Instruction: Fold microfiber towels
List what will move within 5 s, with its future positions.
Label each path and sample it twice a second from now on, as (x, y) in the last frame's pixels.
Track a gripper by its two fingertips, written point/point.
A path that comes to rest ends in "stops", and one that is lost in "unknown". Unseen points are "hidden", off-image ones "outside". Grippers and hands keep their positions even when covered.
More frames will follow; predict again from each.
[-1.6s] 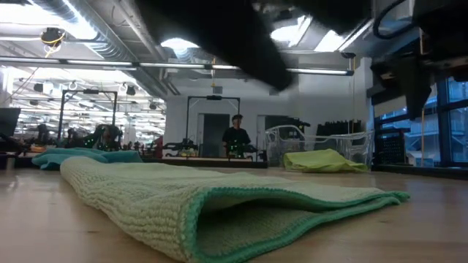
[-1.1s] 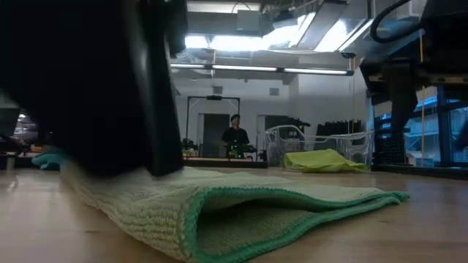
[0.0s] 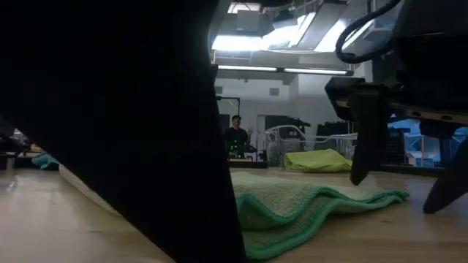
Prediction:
pale green towel: (212, 203) (212, 202) (213, 201) (218, 197) (228, 184) (230, 165) (214, 150) (195, 149) (181, 139) (165, 126) (161, 134)
robot's left gripper: (218, 220)/(228, 257) (216, 221)/(224, 261) (230, 210)/(247, 243) (243, 202)/(259, 218) (255, 197)/(256, 197) (290, 92)/(290, 92) (238, 85)/(238, 85) (188, 77)/(188, 77) (157, 62)/(157, 62) (165, 18)/(165, 18) (116, 55)/(116, 55)
robot's right gripper: (431, 231)/(357, 198) (407, 229)/(368, 215) (384, 222)/(367, 215) (374, 218)/(371, 217) (373, 211)/(372, 210) (347, 150)/(346, 150) (312, 118)/(311, 118) (271, 98)/(271, 97) (247, 82)/(246, 82) (229, 83)/(228, 83) (219, 79)/(218, 79)

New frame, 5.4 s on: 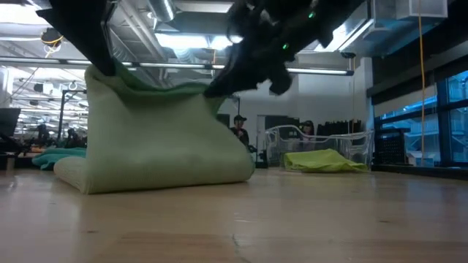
pale green towel: (157, 140) (151, 146) (145, 152) (140, 162) (143, 171) (143, 171) (151, 170) (174, 167) (203, 163) stops
robot's left gripper: (110, 74)/(110, 74) (104, 77)/(104, 77) (94, 98)/(94, 98) (98, 101)/(95, 105) (73, 92)/(70, 97) (125, 109)/(129, 112) (157, 168)/(161, 171) (206, 173)/(212, 175) (221, 137)/(226, 137) (144, 72)/(148, 71) outside
robot's right gripper: (206, 94)/(206, 94) (186, 101)/(185, 101) (188, 105)/(187, 104) (188, 106)/(187, 103) (234, 90)/(228, 89) (407, 60)/(384, 73) outside outside outside outside outside

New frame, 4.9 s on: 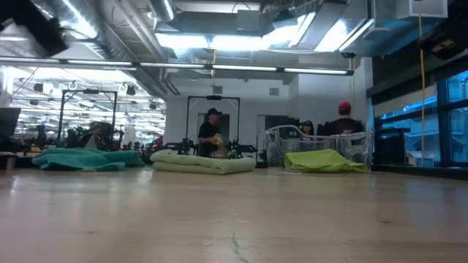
orange towel: hidden (7, 187) (85, 183) (168, 178) (240, 175) stops
robot's left gripper: outside outside (270, 132)/(274, 130) (183, 108)/(185, 108) (167, 149)/(168, 149) (182, 150)/(185, 150) (156, 150)/(167, 151) (130, 136)/(139, 142) (132, 127)/(144, 127) (148, 165)/(164, 160) (143, 181)/(160, 178)
robot's right gripper: outside outside outside (420, 45)/(405, 54) (420, 67)/(404, 74) (426, 68)/(409, 76) (426, 69)/(408, 76) (430, 69)/(412, 77) (432, 73)/(415, 80) (437, 72)/(419, 80) (437, 72)/(418, 80)

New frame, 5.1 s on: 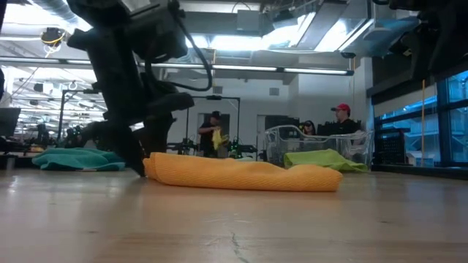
orange towel: (240, 175) (240, 175) (240, 175) (240, 175) (240, 175) (240, 175) (240, 175) (240, 175) (240, 175) (240, 175) (246, 165)
robot's left gripper: (147, 180)/(164, 177) (157, 178)/(173, 174) (159, 173)/(174, 169) (163, 177)/(178, 171) (158, 181)/(164, 179) (160, 179)/(160, 179) (159, 178)/(159, 178) (160, 178)/(160, 178) (161, 177)/(161, 177) (162, 176)/(162, 176) (189, 151)/(189, 151)
robot's right gripper: (437, 72)/(418, 80) (437, 72)/(418, 80) (437, 72)/(418, 80) (437, 72)/(419, 80) (437, 72)/(418, 80) (423, 62)/(404, 72) (313, 102)/(309, 106) (268, 152)/(269, 156) (254, 170)/(257, 175) (253, 172)/(254, 173) (247, 137)/(247, 137)

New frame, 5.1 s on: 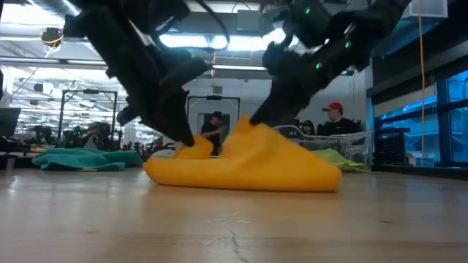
orange towel: (247, 163) (253, 145) (251, 118) (247, 98) (254, 110) (274, 140) (271, 154) (260, 160) (258, 168) (260, 175) (260, 175)
robot's left gripper: (192, 146)/(192, 146) (202, 111)/(202, 111) (205, 68)/(205, 68) (219, 22)/(219, 22) (209, 25)/(209, 25) (230, 69)/(230, 69) (217, 94)/(217, 94) (201, 116)/(201, 116) (191, 125)/(192, 125) (178, 135)/(186, 136) (206, 112)/(213, 110)
robot's right gripper: (251, 125)/(251, 125) (265, 84)/(265, 84) (272, 45)/(272, 45) (281, 15)/(281, 15) (314, 41)/(314, 41) (347, 84)/(347, 84) (314, 106)/(314, 106) (296, 131)/(296, 131) (290, 140)/(290, 140) (295, 128)/(293, 130) (366, 117)/(347, 120)

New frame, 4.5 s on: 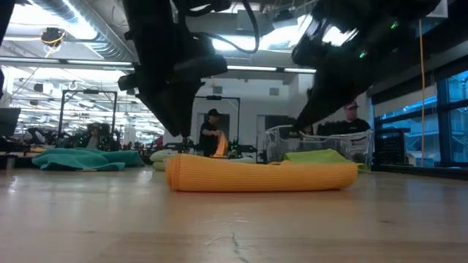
orange towel: (260, 175) (260, 175) (260, 175) (260, 175) (260, 175) (259, 174) (258, 174) (257, 173) (252, 163) (214, 110) (202, 106)
robot's left gripper: (178, 135)/(186, 136) (206, 112)/(213, 110) (233, 120)/(240, 118) (233, 127)/(242, 129) (230, 139)/(230, 149) (219, 167)/(214, 188) (214, 180)/(209, 203) (208, 185)/(207, 201) (214, 169)/(214, 169) (203, 83)/(203, 83) (187, 77)/(187, 77)
robot's right gripper: (295, 128)/(293, 130) (366, 117)/(347, 120) (355, 105)/(331, 108) (353, 104)/(320, 108) (364, 157)/(320, 145) (333, 199)/(302, 175) (322, 199)/(296, 175) (315, 195)/(303, 182) (296, 171)/(295, 171) (244, 87)/(244, 87) (227, 73)/(227, 73)

